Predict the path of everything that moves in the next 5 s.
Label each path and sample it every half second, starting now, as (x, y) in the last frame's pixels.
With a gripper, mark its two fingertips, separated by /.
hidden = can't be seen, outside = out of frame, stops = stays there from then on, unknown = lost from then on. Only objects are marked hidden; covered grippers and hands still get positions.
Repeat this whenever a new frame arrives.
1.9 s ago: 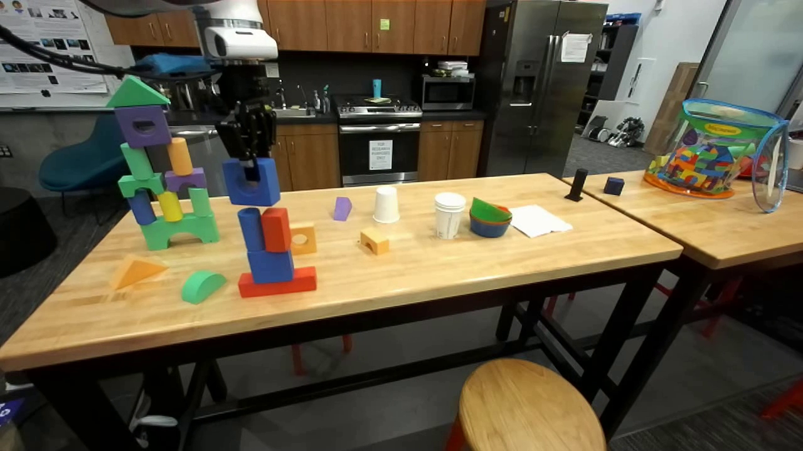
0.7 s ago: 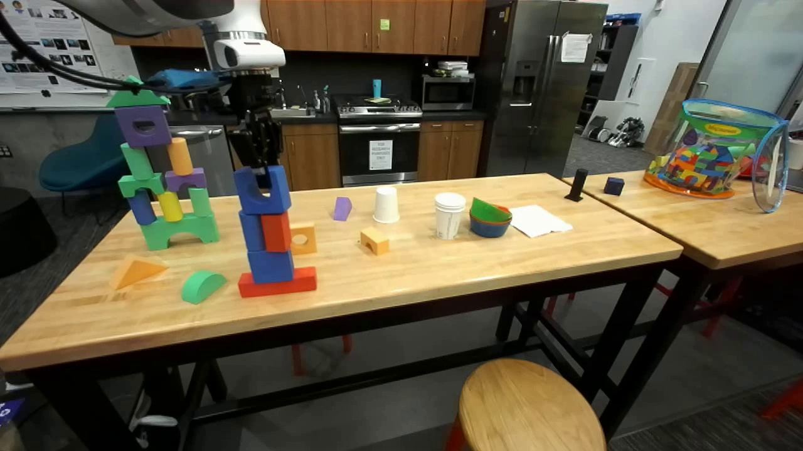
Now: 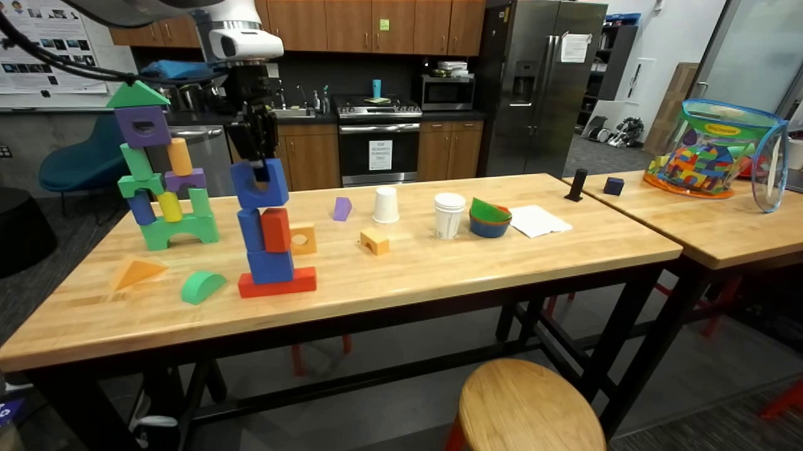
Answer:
blue block with round hole: (260, 183) (250, 170) (246, 169) (244, 170) (247, 173) (251, 176) (256, 178) (259, 180) (259, 182) stops
black robot gripper: (261, 182)/(269, 174) (252, 168)/(259, 161) (247, 167)/(256, 161) (246, 170)/(254, 163) (248, 173)/(256, 166) (252, 175)/(259, 168) (256, 177)/(263, 170) (259, 178)/(266, 171) (259, 180)/(267, 173) stops

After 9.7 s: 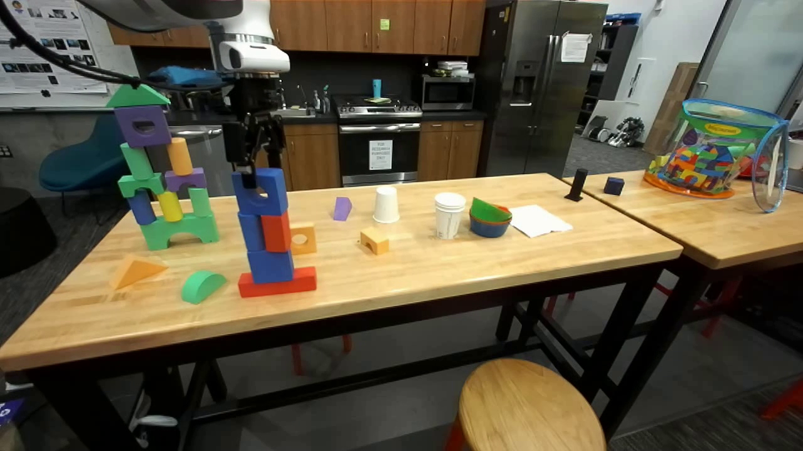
black robot gripper: (248, 188)/(276, 173) (245, 161)/(272, 147) (218, 91)/(247, 81) (223, 78)/(242, 71) (228, 74)/(243, 66) (232, 75)/(247, 63) (237, 75)/(252, 60) (215, 84)/(237, 58) (192, 93)/(222, 55) (190, 94)/(220, 59) (154, 118)/(202, 93)

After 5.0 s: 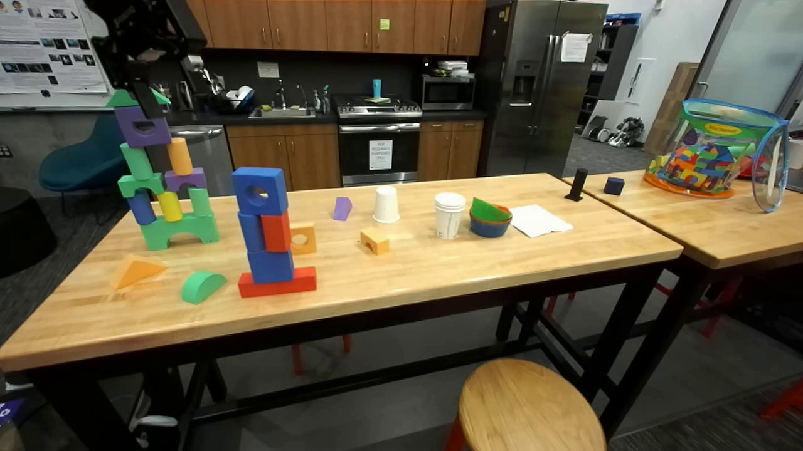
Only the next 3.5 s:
black robot gripper: (154, 118)/(202, 93) (140, 127)/(192, 109) (127, 135)/(183, 123) (126, 136)/(183, 124) (125, 139)/(181, 128) (121, 145)/(177, 136) (110, 152)/(168, 148) (108, 154)/(166, 152)

